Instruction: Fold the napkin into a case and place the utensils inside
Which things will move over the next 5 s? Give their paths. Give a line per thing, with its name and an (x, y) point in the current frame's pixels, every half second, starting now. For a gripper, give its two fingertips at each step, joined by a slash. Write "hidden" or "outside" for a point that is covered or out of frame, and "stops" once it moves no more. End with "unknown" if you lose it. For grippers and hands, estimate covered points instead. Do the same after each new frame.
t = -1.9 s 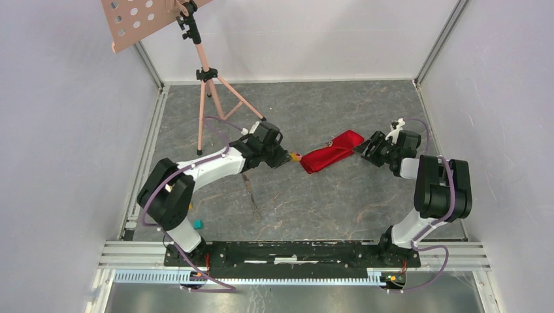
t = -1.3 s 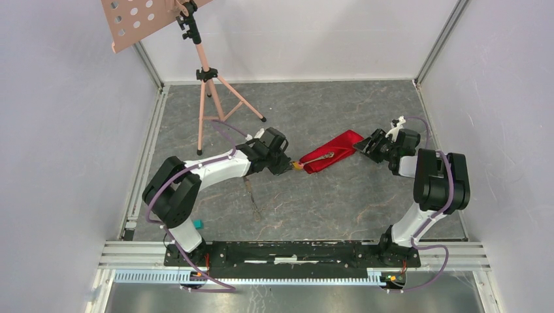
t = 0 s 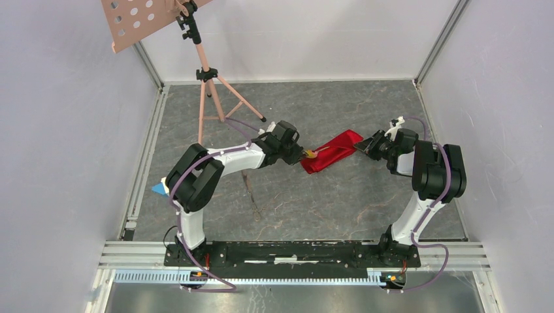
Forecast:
table knife: (252, 195) (252, 195) (252, 195) (252, 195) (252, 195) (252, 196) (252, 198) (254, 195) (259, 192) (272, 193) (285, 194)
robot's left gripper: (307, 155)/(307, 155) (315, 154)/(315, 154) (316, 152)/(316, 152) (315, 157)/(319, 151) (299, 150)/(308, 142) (233, 170)/(248, 167) (205, 177)/(221, 173) (192, 177)/(208, 172) (190, 178)/(207, 173) (220, 187)/(240, 179) (251, 190)/(264, 180)
robot's right gripper: (355, 145)/(356, 146) (355, 145)/(356, 146) (355, 145)/(356, 146) (355, 145)/(356, 146) (355, 144)/(361, 148) (304, 162)/(321, 158) (246, 194)/(258, 185) (250, 199)/(252, 196) (269, 198)/(269, 198) (298, 195)/(298, 195) (303, 197)/(303, 197)

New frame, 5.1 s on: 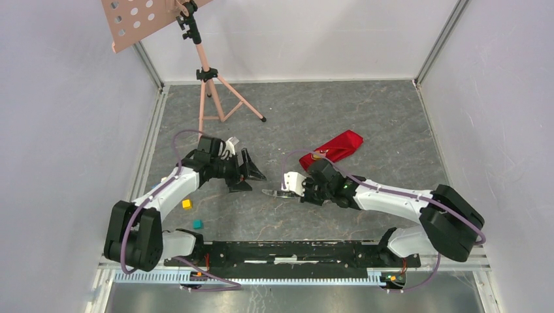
table knife: (287, 195) hidden (287, 198) (290, 197) (294, 197) (297, 198) (298, 199) hidden hidden hidden (305, 147)
robot's left gripper: (252, 188)/(265, 179) (257, 191)/(272, 186) (226, 172)/(245, 166) (215, 173)/(235, 167) (209, 173)/(229, 167) (196, 172)/(217, 162) (259, 191)/(272, 183) (279, 200)/(284, 198) (282, 194)/(282, 194) (283, 174)/(283, 174) (290, 164)/(290, 164)
robot's right gripper: (303, 196)/(303, 196) (299, 198)/(300, 190) (295, 203)/(299, 182) (294, 200)/(297, 186) (296, 197)/(296, 196) (304, 200)/(304, 200) (305, 196)/(305, 196) (303, 196)/(303, 195) (306, 205)/(308, 182) (302, 171)/(324, 163) (306, 152)/(317, 160)

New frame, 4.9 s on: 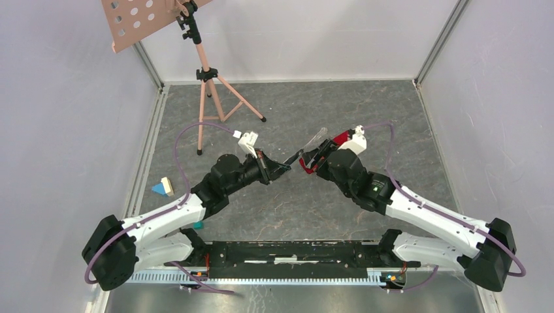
table knife: (305, 149) (306, 148) (310, 149) (314, 153) (325, 167) (335, 175) (337, 177) (336, 172) (334, 168) (333, 163) (332, 160)
robot's left gripper: (290, 166)/(290, 166) (293, 165)/(293, 165) (298, 168)/(298, 168) (301, 167)/(301, 167) (286, 164)/(297, 163) (308, 162)/(316, 160) (324, 162)/(324, 162) (316, 166)/(316, 166) stops
robot's right gripper: (304, 154)/(317, 160) (307, 147)/(315, 156) (309, 147)/(314, 153) (311, 151)/(311, 151) (327, 169)/(327, 169) (335, 178)/(335, 178) (336, 178)/(336, 178) (334, 176)/(334, 176) (332, 167)/(332, 167) (334, 162)/(334, 162) (335, 156)/(335, 156)

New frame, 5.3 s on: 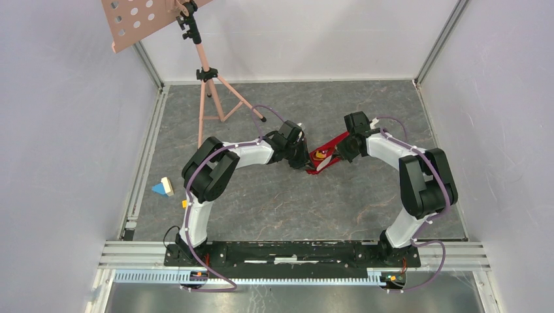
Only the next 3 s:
robot's left gripper: (315, 168)/(315, 168) (315, 168)/(315, 168) (315, 168)/(315, 168) (315, 168)/(315, 168) (312, 168)/(314, 168) (299, 145)/(309, 144) (229, 97)/(247, 113)
robot's right gripper: (337, 154)/(337, 154) (338, 153)/(338, 153) (339, 151)/(339, 151) (338, 148)/(342, 153) (333, 143)/(342, 152) (343, 139)/(365, 139) (372, 126)/(402, 115)

